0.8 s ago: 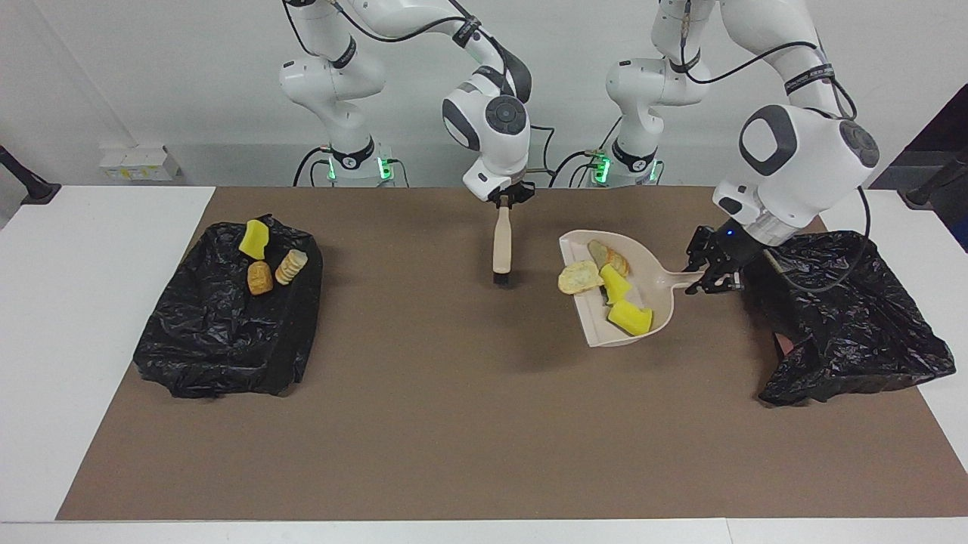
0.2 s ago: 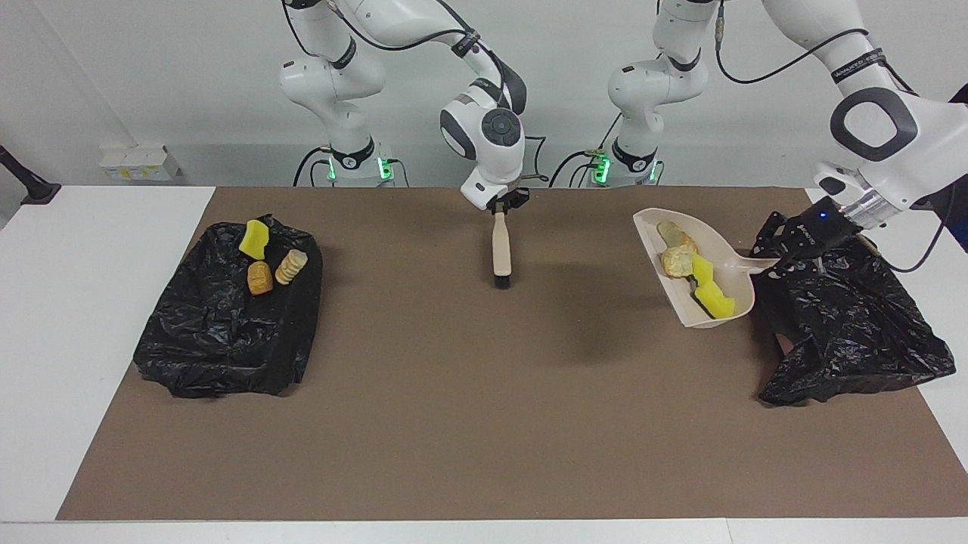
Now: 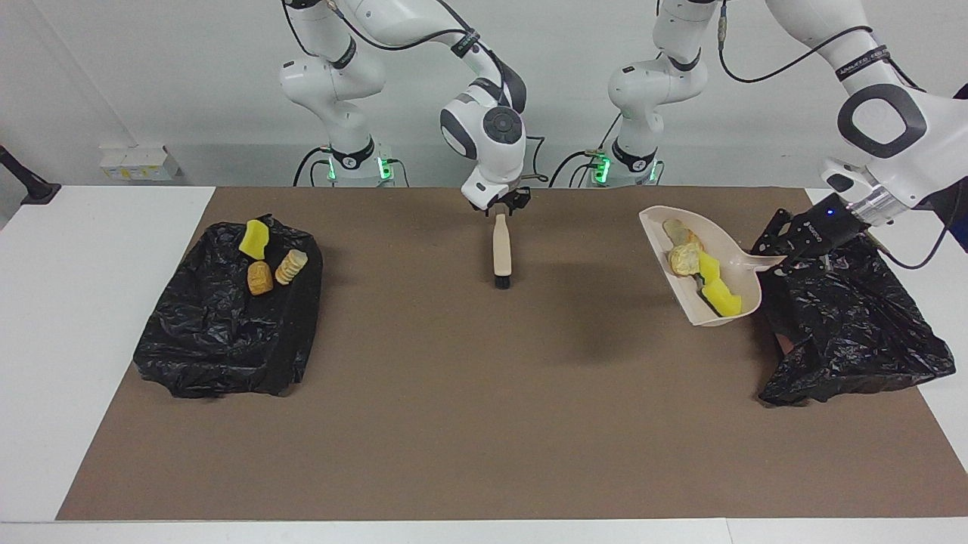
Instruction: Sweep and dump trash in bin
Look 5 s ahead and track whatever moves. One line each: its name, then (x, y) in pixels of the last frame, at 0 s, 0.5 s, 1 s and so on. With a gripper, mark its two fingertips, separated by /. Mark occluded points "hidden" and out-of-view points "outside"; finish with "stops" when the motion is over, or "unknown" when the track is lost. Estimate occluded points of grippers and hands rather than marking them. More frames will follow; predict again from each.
beige dustpan: (705, 266) (750, 275) (810, 271) (868, 267) (895, 268) (913, 254) (923, 240) (858, 273) (774, 293) (691, 297) (605, 310)
pale bread piece: (684, 260) (727, 269) (781, 268) (829, 267) (805, 280) (797, 283) (797, 283) (797, 283) hidden (797, 283) (797, 283)
golden bread piece: (682, 237) (727, 245) (786, 241) (846, 238) (847, 251) (833, 265) (820, 278) hidden hidden (820, 278) (820, 278)
small yellow sponge piece: (708, 267) (753, 273) (808, 266) (859, 262) (857, 276) (850, 292) (844, 305) hidden hidden (844, 305) (844, 305)
large yellow sponge piece: (721, 298) (772, 304) (831, 297) (887, 289) (897, 297) (891, 308) (883, 319) hidden (883, 319) stops
robot's left gripper: (756, 264)/(765, 277) (808, 263)/(818, 275) (878, 249)/(890, 261) (959, 232)/outside outside outside outside (916, 200)/(935, 208) (796, 223)/(815, 228) (681, 227)/(698, 229) (593, 244)/(608, 245)
robot's right gripper: (488, 214)/(508, 213) (454, 230)/(494, 232) (350, 249)/(396, 255) (262, 230)/(314, 235) (213, 182)/(268, 187) (219, 183)/(273, 187) stops

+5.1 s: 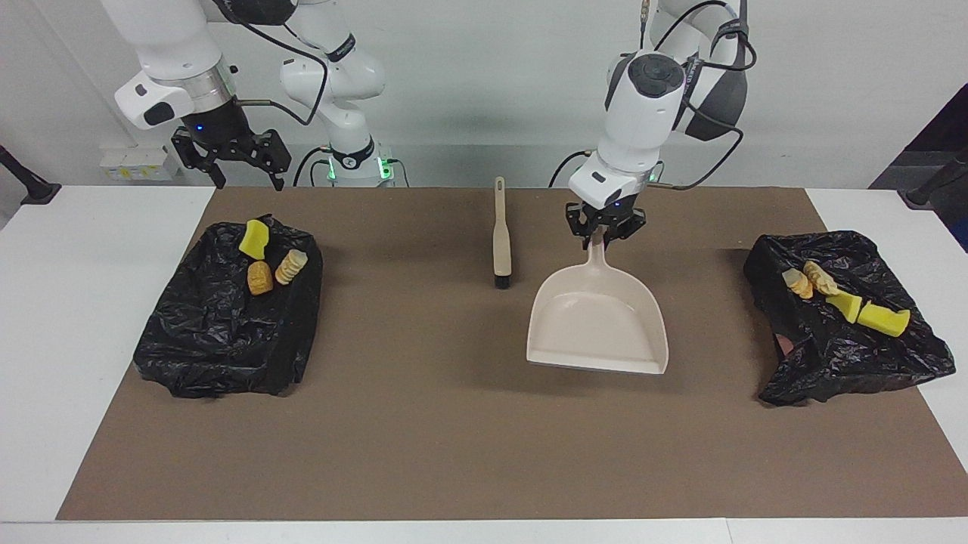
beige dustpan: (597, 313) (551, 355) (527, 371) (524, 378) stops
robot's left gripper: (588, 246)/(603, 248) (537, 290)/(552, 290) (510, 309)/(524, 309) (500, 319)/(523, 318) (513, 309)/(556, 307) (599, 299)/(645, 299) (708, 269)/(758, 273) (769, 259)/(818, 265) (752, 236)/(806, 240) (740, 195)/(793, 200) (739, 195)/(792, 199)

